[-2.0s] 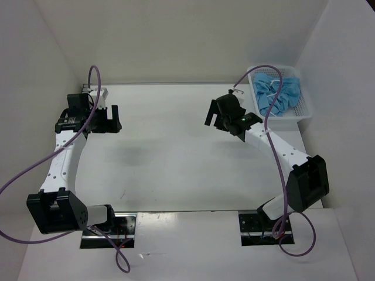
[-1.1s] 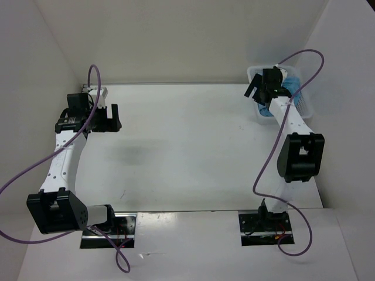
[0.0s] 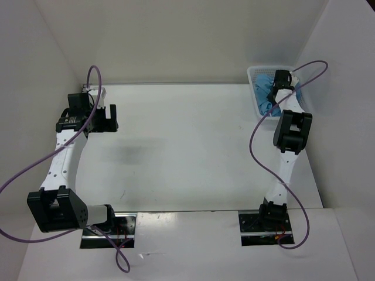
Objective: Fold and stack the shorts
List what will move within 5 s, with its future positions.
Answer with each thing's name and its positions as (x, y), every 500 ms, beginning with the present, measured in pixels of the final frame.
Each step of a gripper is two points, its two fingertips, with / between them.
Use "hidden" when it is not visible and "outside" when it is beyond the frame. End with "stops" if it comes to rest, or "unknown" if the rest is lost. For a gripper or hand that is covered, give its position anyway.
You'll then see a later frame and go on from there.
light blue shorts: (277, 94) (249, 78) (210, 74) (184, 153) (184, 153) (184, 153) (184, 153) (184, 153) (185, 145) (183, 116) (154, 114)
robot's left gripper: (97, 126)/(117, 126) (98, 120)/(118, 121) (102, 120)/(122, 121) (104, 124)/(123, 125) (160, 134)/(174, 143) (191, 154)/(198, 162) (197, 156)/(197, 156) (194, 143)/(194, 143) (173, 124)/(173, 124) (127, 89)/(127, 89) (73, 88)/(73, 88)
robot's right gripper: (273, 102)/(273, 102) (282, 51)/(283, 52) (223, 42)/(224, 42) (228, 117)/(245, 122) (230, 120)/(244, 127) (221, 131)/(234, 137) (217, 136)/(225, 139) (216, 129)/(224, 132) (224, 115)/(224, 115) (253, 63)/(253, 63) (274, 59)/(274, 59)

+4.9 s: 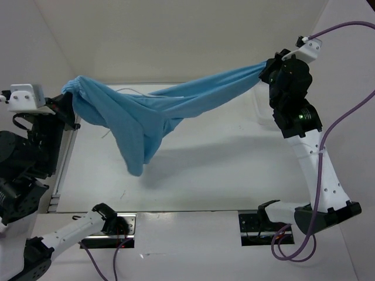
light blue shorts: (149, 110) (178, 134) (172, 135) (171, 134) (172, 134) (194, 133) (206, 133) stops
robot's left gripper: (72, 90)/(72, 90) (124, 89)/(124, 89) (101, 110)/(120, 110) (104, 106)/(122, 106) (105, 105)/(123, 106) (108, 115)/(127, 116) (134, 136)/(150, 141) (145, 158)/(157, 164) (153, 156)/(160, 160) (154, 147)/(154, 147) (154, 145)/(154, 145)
robot's right gripper: (270, 59)/(270, 59) (250, 71)/(250, 71) (216, 98)/(233, 103) (164, 149)/(182, 144) (174, 168)/(177, 168) (226, 143)/(228, 144) (233, 127)/(248, 135) (247, 138)/(259, 149) (243, 150)/(255, 161) (241, 158)/(253, 168) (230, 165)/(242, 173)

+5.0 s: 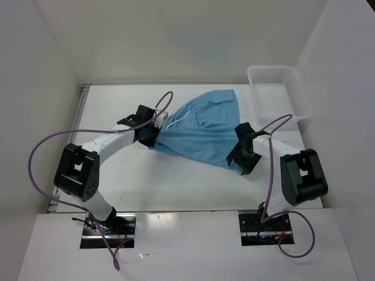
light blue shorts: (206, 131) (202, 127) (193, 95) (188, 85) (193, 97) (186, 120) (183, 128) (183, 128) (183, 128) (182, 133) (183, 139)
robot's left gripper: (154, 144)/(154, 144) (149, 143)/(149, 143) (137, 82)/(137, 82) (109, 54)/(109, 54) (126, 53)/(126, 53) (127, 94)/(143, 96) (126, 105)/(142, 107) (129, 121)/(143, 123) (143, 126)/(143, 126) (133, 135)/(133, 135) (127, 155)/(128, 155)
robot's right gripper: (230, 165)/(242, 174) (237, 156)/(237, 156) (250, 77)/(250, 77) (280, 38)/(280, 38) (278, 43)/(278, 43) (218, 93)/(228, 98) (216, 89)/(232, 97) (208, 157)/(224, 159) (200, 165)/(214, 166) (212, 161)/(212, 161) (236, 160)/(241, 162)

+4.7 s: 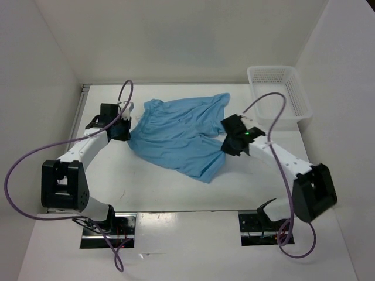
light blue shorts: (182, 135) (183, 142) (184, 147) (184, 147) (179, 142) (172, 136) (171, 135) (171, 135) (171, 133) (167, 137) (167, 137)
robot's left gripper: (130, 137)/(130, 137) (118, 159)/(136, 161) (128, 116)/(145, 119) (149, 118)/(152, 119) (137, 114)/(137, 114) (118, 107)/(134, 108) (103, 129)/(123, 129) (103, 155)/(122, 155) (118, 154)/(121, 154) (113, 158)/(113, 158) (109, 154)/(109, 154)
robot's right gripper: (225, 152)/(225, 152) (233, 159)/(248, 166) (221, 122)/(234, 128) (221, 123)/(231, 126) (224, 123)/(224, 123) (217, 109)/(224, 111) (220, 129)/(229, 133) (215, 160)/(223, 163) (214, 160)/(215, 160) (224, 159)/(224, 159) (223, 136)/(223, 136)

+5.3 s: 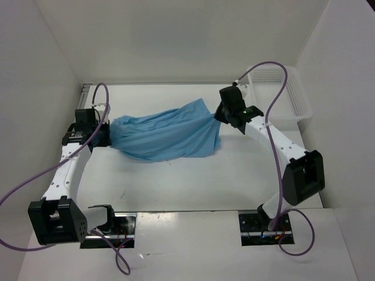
light blue shorts: (169, 133) (168, 127) (166, 127) (166, 127) (166, 127) (166, 130) (176, 152) stops
robot's left gripper: (109, 140)/(109, 140) (105, 129)/(118, 129) (90, 116)/(109, 114) (126, 111)/(135, 112) (138, 126)/(138, 126) (136, 127)/(136, 127) (146, 152)/(146, 152) (128, 130)/(145, 134) (112, 135)/(130, 136) (115, 154)/(131, 153) (118, 152)/(133, 151)
robot's right gripper: (218, 115)/(218, 115) (206, 91)/(206, 91) (191, 85)/(206, 89) (197, 98)/(214, 101) (192, 122)/(197, 123) (197, 127)/(202, 129) (215, 150)/(222, 152) (224, 135)/(239, 143) (222, 146)/(237, 154) stops

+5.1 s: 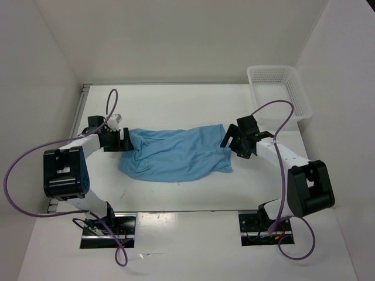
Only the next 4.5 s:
light blue shorts: (176, 154) (171, 152) (155, 148) (158, 147) (169, 146) (185, 149) (193, 151) (195, 154) stops
robot's left gripper: (120, 149)/(134, 149) (130, 145)/(130, 145) (108, 134)/(108, 134) (135, 130)/(135, 130) (160, 122)/(160, 122) (191, 130)/(191, 130) (190, 125)/(190, 125) (211, 146)/(222, 161) (163, 109)/(181, 122) (101, 135)/(122, 137)
robot's right gripper: (222, 146)/(237, 154) (222, 145)/(237, 153) (222, 143)/(237, 151) (221, 143)/(236, 151) (220, 144)/(235, 151) (220, 143)/(235, 150) (224, 141)/(239, 149) (235, 138)/(250, 149) (212, 132)/(227, 139) (170, 137)/(184, 138)

